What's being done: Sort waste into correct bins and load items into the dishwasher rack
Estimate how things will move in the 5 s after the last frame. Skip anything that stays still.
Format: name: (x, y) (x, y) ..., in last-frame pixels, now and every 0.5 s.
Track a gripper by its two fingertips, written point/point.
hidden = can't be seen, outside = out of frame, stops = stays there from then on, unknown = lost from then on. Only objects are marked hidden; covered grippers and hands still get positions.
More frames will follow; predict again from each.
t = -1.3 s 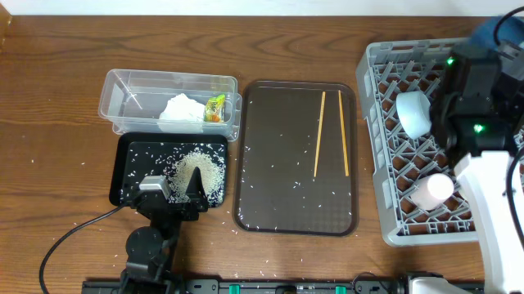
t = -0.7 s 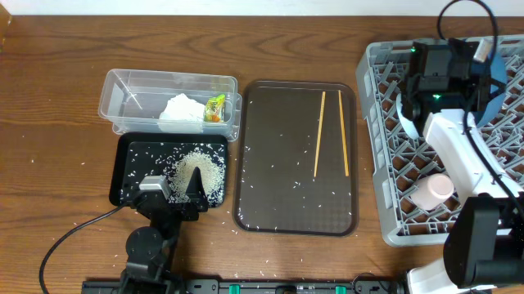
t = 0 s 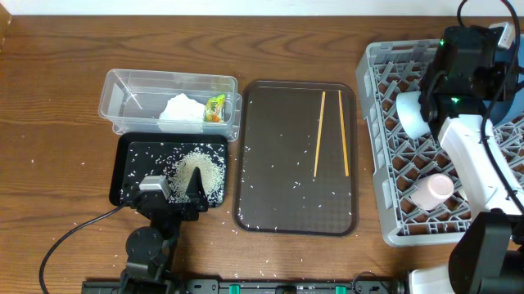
blue bowl: (499, 82) (504, 95) (474, 111) (454, 122) stops
wooden chopstick: (319, 134) (319, 134) (319, 134) (319, 134) (320, 134) (336, 122) (382, 88) (381, 104) (383, 113) stops
wooden chopstick: (343, 133) (343, 133) (343, 133) (343, 133) (343, 133) (343, 133) (343, 133) (343, 133) (343, 133) (341, 129) (356, 111)
robot's right gripper: outside outside (446, 69)/(472, 60) (334, 107)/(356, 97) (312, 152)/(321, 152) (320, 154)/(320, 154) (390, 105)/(390, 105) (369, 125)/(386, 122) (330, 142)/(347, 140) (342, 147)/(342, 147) (374, 108)/(374, 108)

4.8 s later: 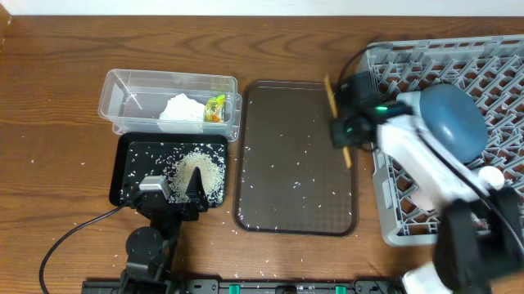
wooden chopstick: (338, 122) (391, 89) (387, 106) (385, 116) stops
robot's right gripper: (346, 130)/(346, 130) (390, 110)/(397, 109) (366, 122)/(408, 114) (363, 174)/(406, 157) (392, 166)/(447, 152) (378, 178)/(425, 168) (371, 173)/(416, 164) stops

